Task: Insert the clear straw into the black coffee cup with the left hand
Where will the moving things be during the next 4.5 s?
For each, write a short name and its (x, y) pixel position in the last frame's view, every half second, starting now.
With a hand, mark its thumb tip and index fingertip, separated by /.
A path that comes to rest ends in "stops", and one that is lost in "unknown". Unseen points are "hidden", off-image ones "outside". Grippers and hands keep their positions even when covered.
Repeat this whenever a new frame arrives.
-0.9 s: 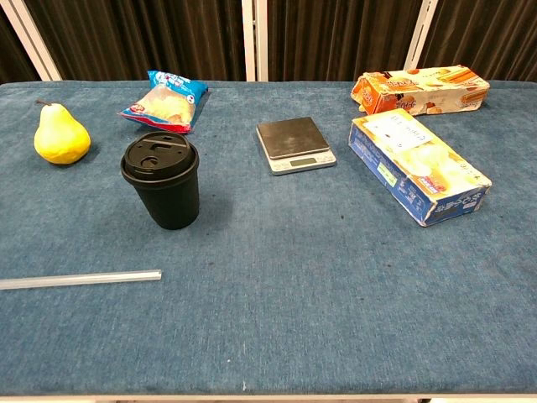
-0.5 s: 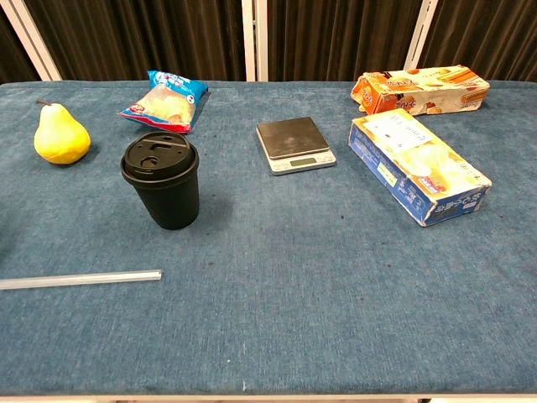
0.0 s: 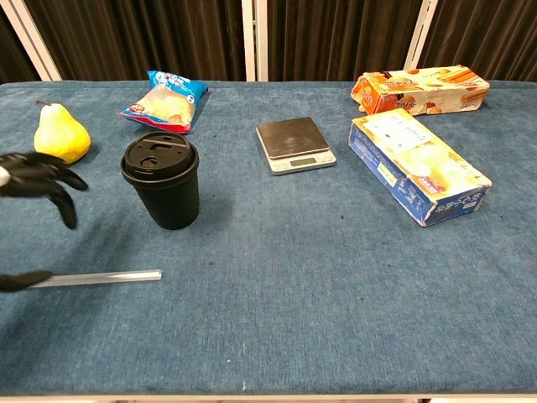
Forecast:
clear straw: (76, 280) (76, 280) (73, 277) (60, 221) (64, 100) (121, 45) (143, 69) (144, 91) (140, 120) (128, 149)
left hand: (50, 275)/(72, 226) (90, 289)/(101, 256) (89, 283)/(95, 263) (71, 221)/(73, 210) (66, 84)/(66, 78) (121, 17)/(123, 10) (146, 49)/(149, 38) (146, 72)/(150, 63) (136, 93)/(141, 65) (113, 98)/(110, 39)

